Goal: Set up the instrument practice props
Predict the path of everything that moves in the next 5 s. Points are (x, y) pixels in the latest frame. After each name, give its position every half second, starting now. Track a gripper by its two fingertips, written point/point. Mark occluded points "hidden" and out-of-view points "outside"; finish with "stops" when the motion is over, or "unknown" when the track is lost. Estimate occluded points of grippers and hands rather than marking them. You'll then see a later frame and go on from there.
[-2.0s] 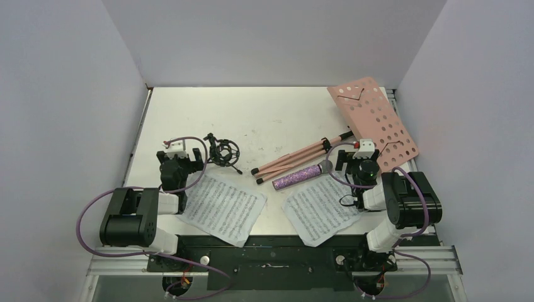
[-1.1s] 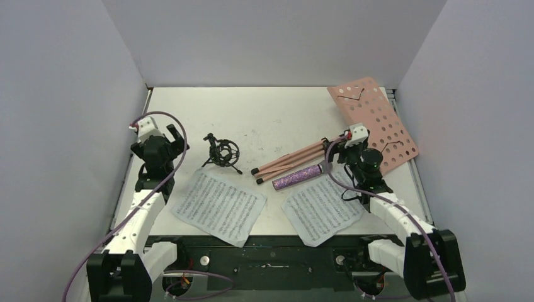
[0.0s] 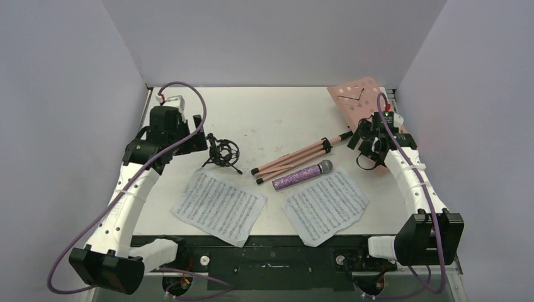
pink music stand: (350, 133) (350, 133) (350, 133) (350, 133) (350, 134) (347, 134) (325, 133) (310, 136) stops
robot's left gripper: (178, 146)/(205, 142) (247, 130)/(271, 141) (287, 149)/(306, 162) (286, 156)/(303, 167) (291, 158)/(296, 162) (289, 153)/(293, 157) (274, 152)/(279, 155) (258, 162)/(264, 165) (252, 156)/(268, 165) (256, 157)/(272, 165) (257, 158)/(274, 165)
robot's right gripper: (353, 148)/(375, 159) (355, 151)/(379, 161) (350, 160)/(374, 170) (349, 160)/(372, 170) (348, 158)/(371, 168) (346, 152)/(369, 162) (346, 150)/(368, 161) (347, 149)/(368, 161) (345, 145)/(363, 161) (346, 148)/(361, 165) (343, 152)/(355, 169)

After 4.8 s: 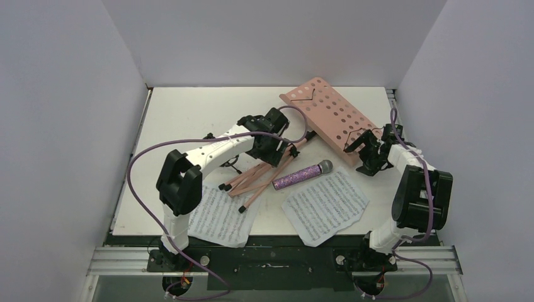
pink music stand: (307, 136) (308, 134) (308, 131) (306, 128) (307, 127) (310, 127) (311, 126) (313, 119) (316, 110) (319, 102) (322, 95)
sheet music page: (219, 214) (217, 214) (215, 215) (213, 216) (213, 217) (216, 219) (218, 221) (220, 218) (223, 216) (227, 213) (231, 211)
robot's left gripper: (257, 158)/(273, 166) (257, 158)/(274, 166) (257, 161)/(273, 167) (256, 161)/(273, 168) (256, 161)/(273, 168) (258, 158)/(275, 164) (269, 158)/(285, 164) (266, 149)/(287, 159) (269, 150)/(289, 162) (272, 150)/(286, 159) (277, 143)/(288, 149)
robot's right gripper: (344, 152)/(357, 169) (344, 146)/(353, 160) (344, 142)/(345, 148) (339, 126)/(341, 130) (340, 119)/(341, 120) (344, 116)/(345, 118) (346, 112)/(347, 113) (346, 106)/(347, 107) (348, 99)/(348, 101) (348, 96)/(348, 98) (351, 83)/(351, 85)

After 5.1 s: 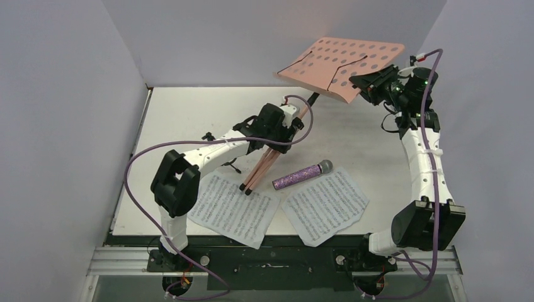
pink music stand: (323, 91) (325, 60) (317, 59) (308, 57) (301, 56) (295, 61) (289, 65) (289, 66) (290, 67) stops
robot's left gripper: (278, 140)/(289, 146) (282, 126)/(292, 132) (285, 117)/(295, 124) (281, 119)/(291, 125) (281, 118)/(290, 126) (281, 117)/(290, 125) (278, 120)/(287, 128) stops
robot's right gripper: (352, 78)/(352, 80) (355, 55)/(356, 57) (357, 48)/(358, 47) (346, 62)/(348, 61) (344, 78)/(346, 76) (341, 85)/(343, 82) (340, 91)/(350, 75) (338, 107)/(359, 73) (333, 133)/(353, 106) (326, 163)/(343, 140) (319, 173)/(334, 157)

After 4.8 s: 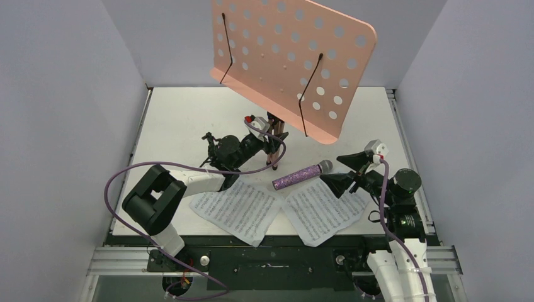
pink music stand: (290, 70) (289, 72) (291, 75) (289, 74) (287, 73) (283, 75) (279, 77) (279, 79) stops
robot's left gripper: (279, 123)/(288, 132) (279, 125)/(288, 133) (281, 126)/(288, 135) (280, 126)/(288, 135) (280, 126)/(287, 135) (280, 126)/(287, 135) (273, 111)/(289, 134) (264, 117)/(277, 141) (260, 126)/(267, 144) (268, 127)/(271, 136) (271, 125)/(274, 133)
robot's right gripper: (321, 174)/(336, 157) (314, 161)/(328, 146) (294, 134)/(305, 115) (279, 118)/(288, 99) (270, 113)/(274, 101) (269, 108)/(270, 103) (266, 110)/(268, 105) (268, 111)/(270, 106) stops

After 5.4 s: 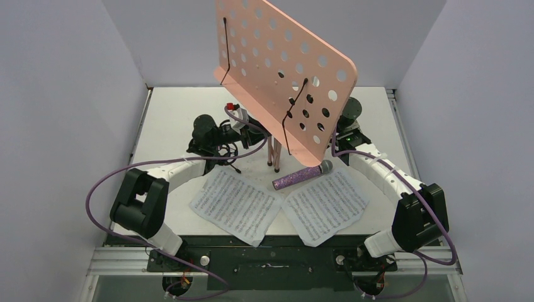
pink music stand: (283, 81) (280, 77) (278, 73) (275, 69) (271, 66) (270, 63) (278, 59) (288, 55) (297, 52) (307, 49) (310, 47)
robot's left gripper: (273, 128)/(274, 132) (273, 128)/(274, 132) (273, 122)/(274, 126) (271, 118)/(272, 122) (269, 117)/(271, 120) (270, 122)/(273, 125) (272, 123)/(275, 126) (275, 123)/(278, 126) (279, 121)/(281, 124) (282, 119)/(285, 122) (284, 117)/(287, 120)
robot's right gripper: (270, 112)/(272, 107) (270, 110)/(272, 104) (270, 103)/(272, 98) (268, 97)/(269, 91) (267, 92)/(269, 86) (268, 86)/(270, 80) (271, 83)/(274, 78) (276, 81)/(278, 75) (283, 75)/(285, 69) (292, 69)/(295, 64) (296, 69)/(298, 64)

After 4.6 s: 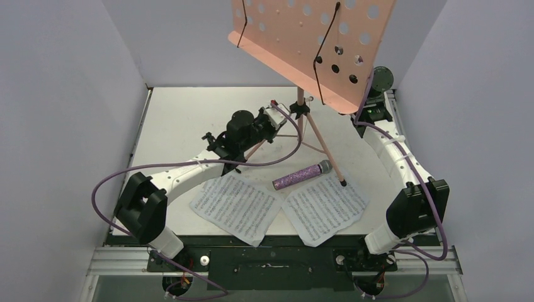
pink music stand: (309, 48) (311, 46) (313, 44) (316, 43) (323, 46) (327, 48) stops
robot's left gripper: (283, 118)/(286, 121) (283, 119)/(286, 121) (284, 116)/(287, 118) (287, 111)/(290, 113) (289, 116)/(292, 118) (290, 117)/(293, 119) (290, 118)/(294, 119) (290, 118)/(294, 120) (280, 121)/(300, 130) (276, 115)/(301, 127) (274, 114)/(294, 125)
robot's right gripper: (293, 69)/(296, 63) (297, 69)/(299, 63) (297, 61)/(299, 56) (301, 59)/(303, 53) (306, 66)/(307, 60) (310, 67)/(315, 55) (323, 72)/(335, 54) (325, 98)/(337, 86) (323, 120)/(341, 108) (337, 140)/(360, 131) (348, 136)/(372, 140)

